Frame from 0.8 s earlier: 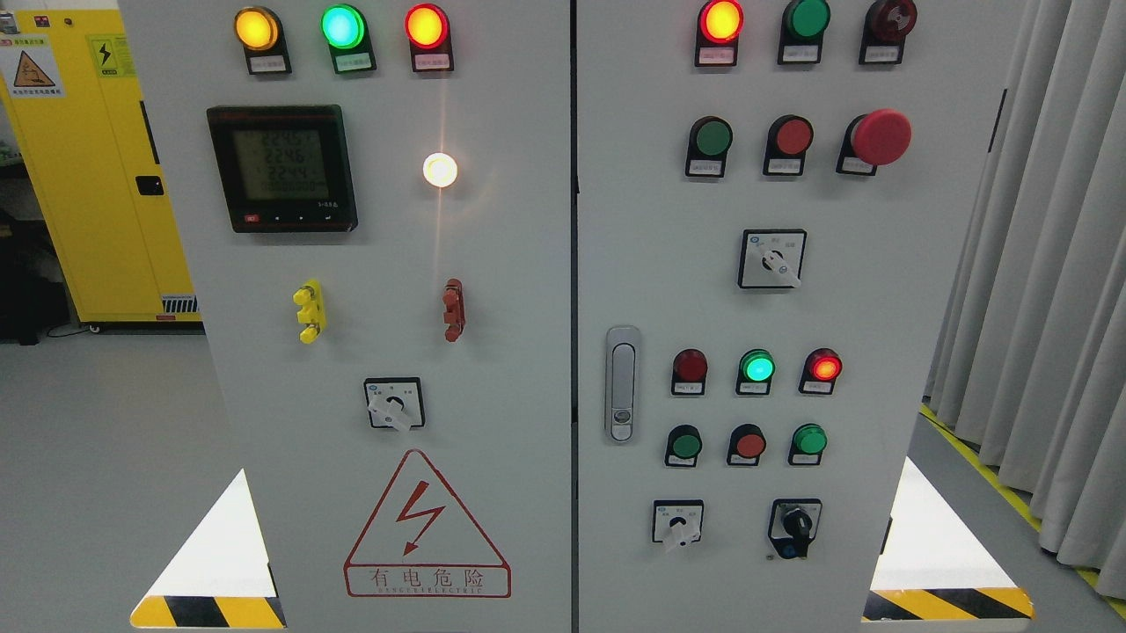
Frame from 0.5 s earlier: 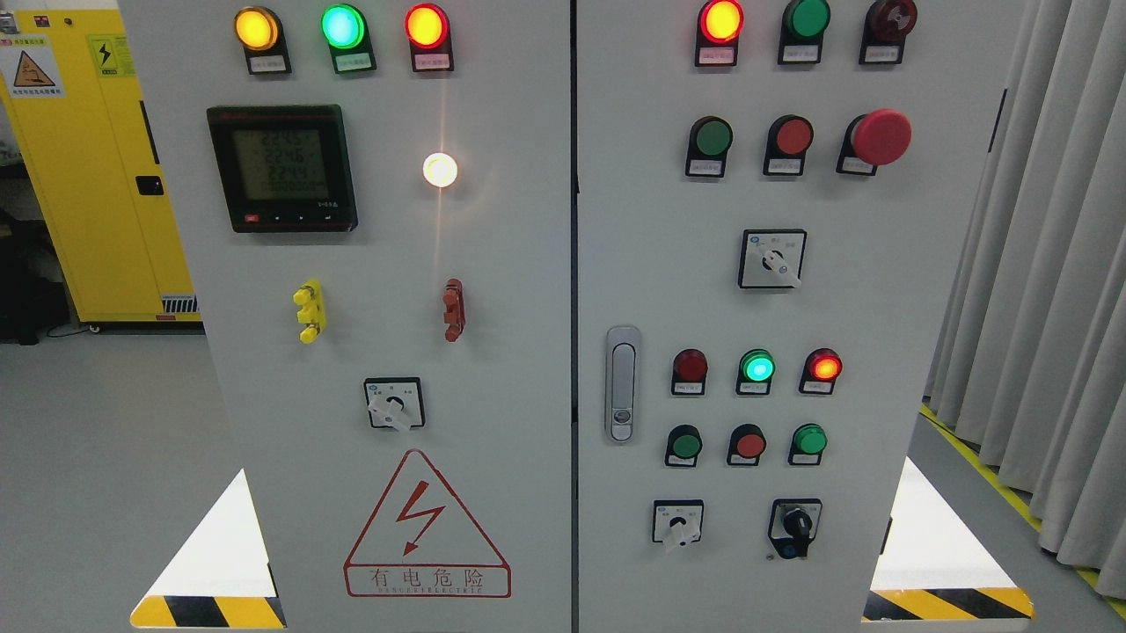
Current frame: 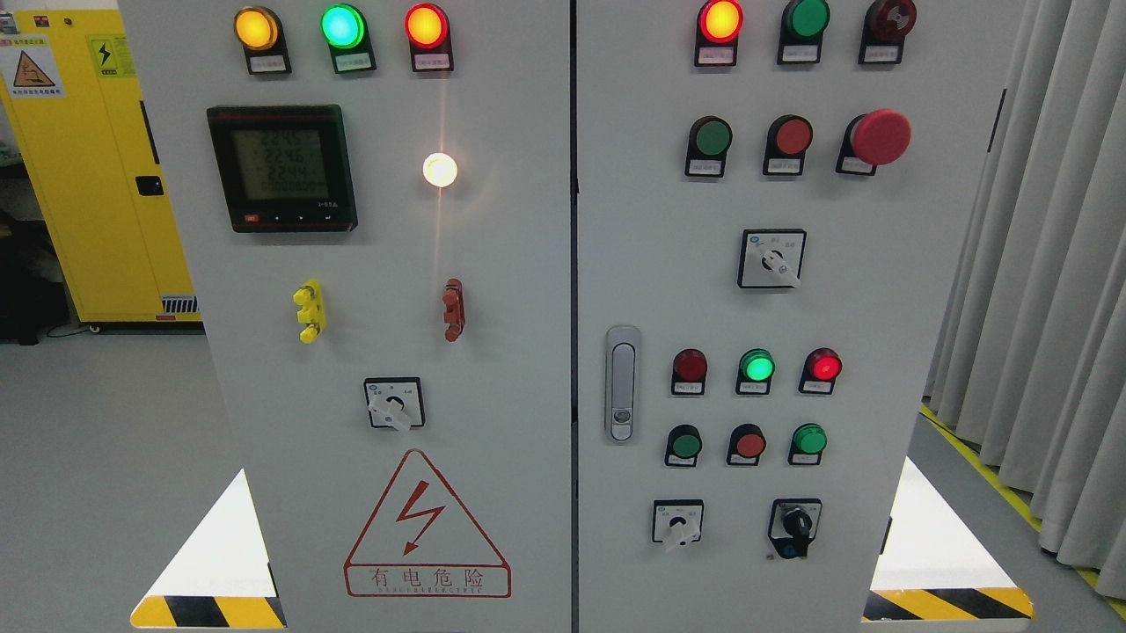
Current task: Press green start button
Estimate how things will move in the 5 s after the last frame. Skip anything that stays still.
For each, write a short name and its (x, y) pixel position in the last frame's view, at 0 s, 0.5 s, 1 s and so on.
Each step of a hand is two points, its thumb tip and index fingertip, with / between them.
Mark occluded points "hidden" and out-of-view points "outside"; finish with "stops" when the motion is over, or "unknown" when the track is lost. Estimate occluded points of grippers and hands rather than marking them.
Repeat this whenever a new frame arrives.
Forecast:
right robot hand: outside outside outside outside (767, 631)/(753, 617) (747, 631)/(735, 554) (721, 609)/(708, 492) (703, 579)/(687, 465) (699, 572)/(685, 462) (695, 564)/(683, 459) (693, 560)/(681, 457)

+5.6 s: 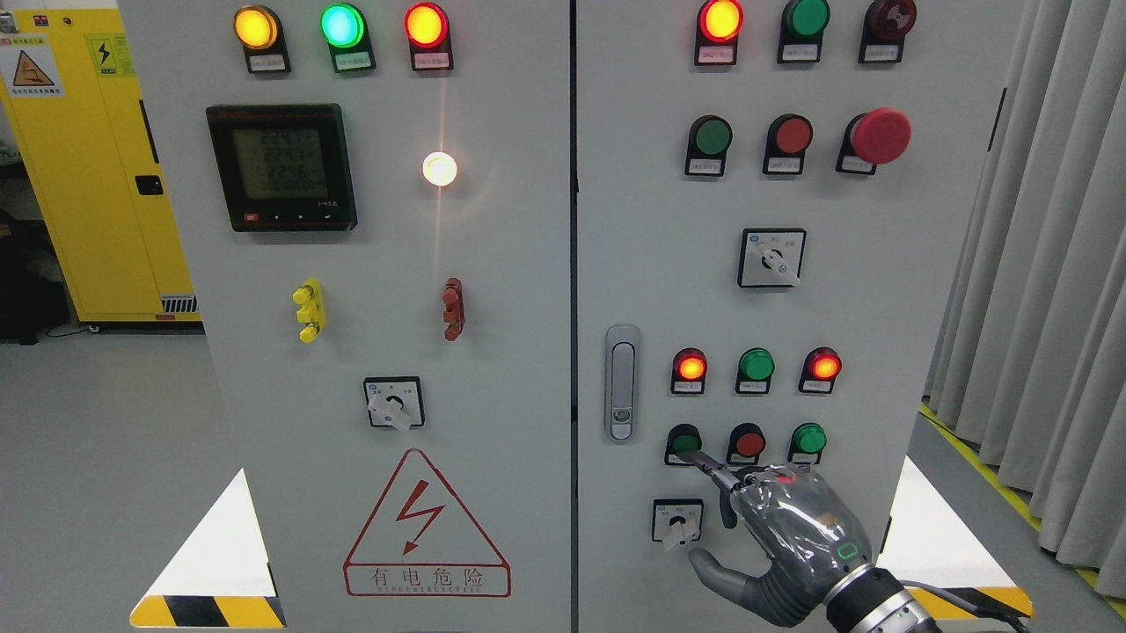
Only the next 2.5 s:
right robot hand: (691, 554)/(679, 454) (697, 559)/(686, 456) (703, 564)/(694, 458) (699, 599)/(697, 483) (703, 575)/(717, 509) (738, 561)/(734, 521)

